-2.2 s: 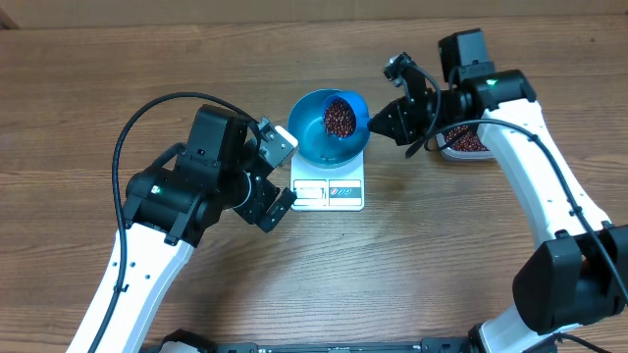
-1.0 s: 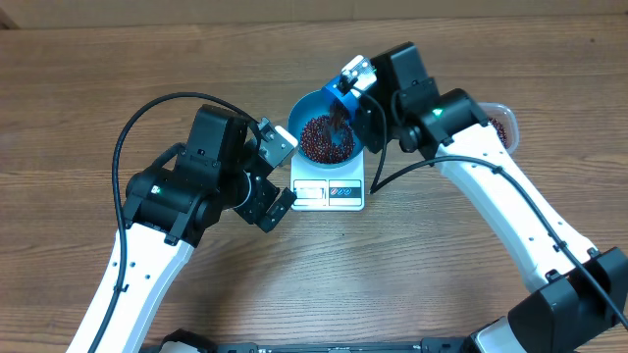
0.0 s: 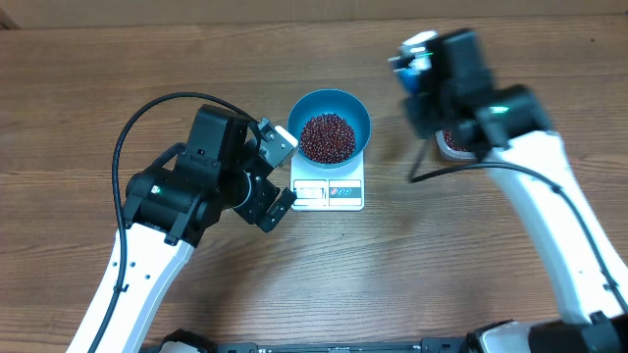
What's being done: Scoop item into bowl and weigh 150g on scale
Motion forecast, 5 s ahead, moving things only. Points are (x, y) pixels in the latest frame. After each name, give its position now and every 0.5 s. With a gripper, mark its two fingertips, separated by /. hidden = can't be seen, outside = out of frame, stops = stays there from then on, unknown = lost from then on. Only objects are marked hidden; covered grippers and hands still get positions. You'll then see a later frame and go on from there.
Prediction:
blue plastic scoop: (417, 82) (469, 107) (470, 124) (466, 131) (484, 131) (487, 132) (486, 132) (484, 132) (496, 130) (493, 128) (478, 120)
robot's right gripper: (429, 99)/(429, 98) (481, 119)/(481, 119) (485, 134)/(485, 134) (456, 147)/(457, 147) (466, 143)/(467, 143) (491, 141)/(492, 141) (482, 140)/(482, 140) (488, 140)/(488, 140) (510, 144)/(510, 144) (507, 143)/(507, 144) (490, 135)/(490, 135)

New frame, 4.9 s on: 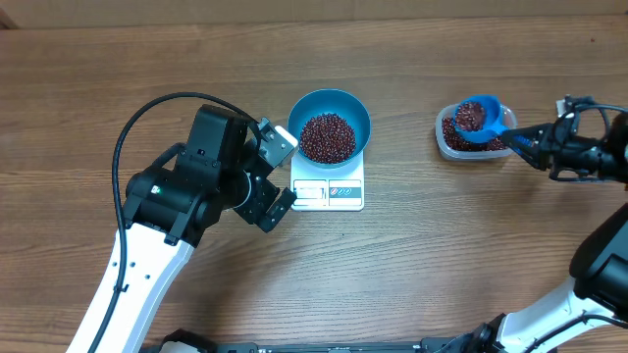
blue plastic scoop: (489, 122) (433, 115) (377, 121) (351, 125) (348, 117) (347, 109) (347, 101) (362, 101) (434, 103) (470, 109) (485, 115)
robot's right gripper: (499, 137)/(499, 137) (454, 131)/(454, 131) (397, 136)/(397, 136) (372, 137)/(372, 137) (365, 128)/(365, 128) (362, 125)/(362, 124) (365, 118)/(365, 118) (369, 122)/(369, 122) (445, 127)/(446, 127) (477, 126)/(477, 126) (478, 139)/(479, 139)

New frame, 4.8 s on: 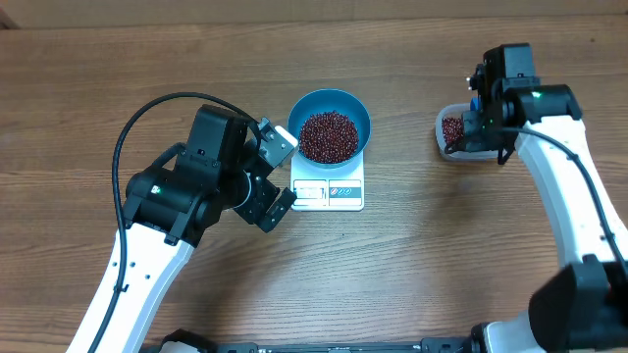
blue plastic scoop: (485, 114) (485, 117) (485, 121) (489, 124) (490, 125) (479, 125) (468, 129) (479, 132) (489, 130) (463, 106) (408, 99)
robot's right gripper: (484, 135)/(484, 135) (467, 140)/(467, 140) (470, 137)/(471, 137) (496, 134)/(496, 135) (496, 129)/(496, 129) (472, 144)/(472, 144) (468, 141)/(468, 141) (483, 142)/(483, 142) (495, 141)/(495, 141) (475, 123)/(475, 123) (417, 121)/(417, 121)

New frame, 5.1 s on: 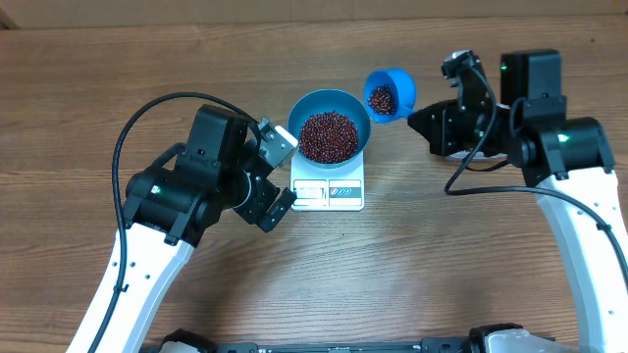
blue plastic scoop: (397, 99) (368, 110) (364, 106) (361, 104) (356, 108) (354, 106) (350, 103) (351, 98) (350, 101) stops
robot's right gripper: (411, 120)/(411, 120) (381, 129)/(381, 129) (375, 130)/(375, 130) (372, 127)/(372, 127) (367, 128)/(367, 128) (365, 128)/(365, 128) (360, 124)/(360, 124) stops

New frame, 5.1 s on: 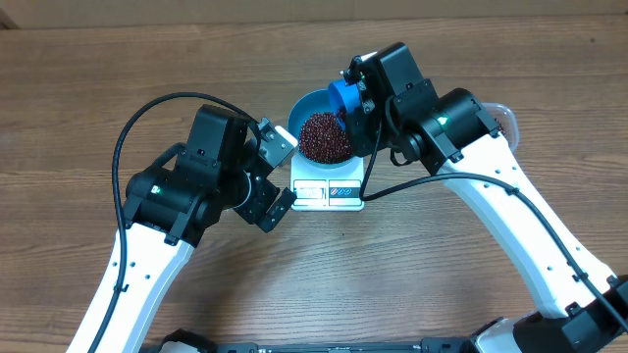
blue plastic scoop: (350, 103) (348, 102) (349, 102) (350, 103) (351, 103) (349, 105) (342, 105) (344, 103) (351, 99) (359, 95) (408, 96)
robot's right gripper: (359, 124)/(359, 124) (358, 122)/(358, 122) (358, 122)/(358, 122) (359, 123)/(359, 123) (360, 124)/(360, 124) (357, 124)/(358, 124) (350, 124)/(350, 124) (353, 122)/(353, 122) (356, 121)/(356, 121) (347, 125)/(347, 125) (414, 104)/(414, 104)

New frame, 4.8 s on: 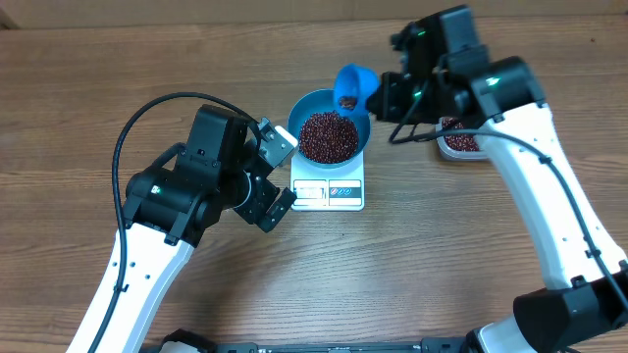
blue plastic scoop: (363, 92) (450, 97) (491, 97) (502, 117) (559, 163) (566, 193) (489, 196) (460, 213) (459, 223) (461, 226) (459, 220)
robot's right gripper: (374, 104)/(374, 104) (460, 114)/(460, 114) (496, 114)/(496, 114) (498, 107)/(498, 107) (603, 151)/(603, 151) (557, 221)/(557, 221) (483, 210)/(483, 210) (457, 217)/(472, 242) (466, 227)/(488, 262) (461, 187)/(483, 208) (441, 204)/(482, 195)

